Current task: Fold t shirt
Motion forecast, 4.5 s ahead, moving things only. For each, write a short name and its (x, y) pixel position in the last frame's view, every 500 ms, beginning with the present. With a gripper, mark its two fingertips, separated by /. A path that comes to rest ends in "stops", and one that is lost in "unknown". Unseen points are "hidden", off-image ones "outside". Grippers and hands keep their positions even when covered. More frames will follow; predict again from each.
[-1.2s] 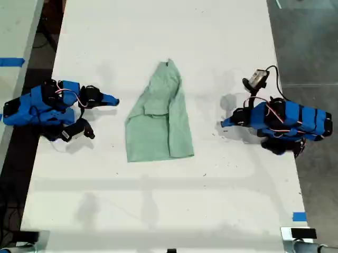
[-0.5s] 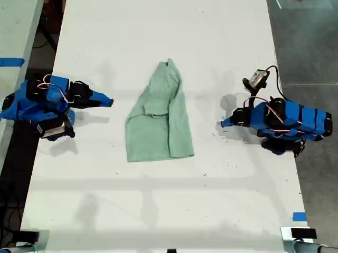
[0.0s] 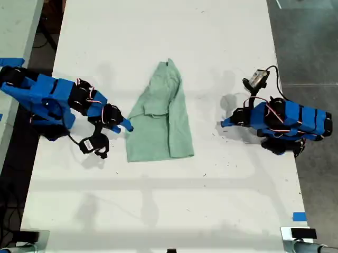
robot's left gripper: (123, 132)/(129, 131) (126, 136)/(133, 135) (128, 135)/(128, 135) (128, 128)/(128, 128) (145, 131)/(145, 131) (160, 133)/(160, 133) (164, 133)/(170, 134) (164, 124)/(165, 124) (130, 103)/(130, 103) (120, 109)/(120, 109)

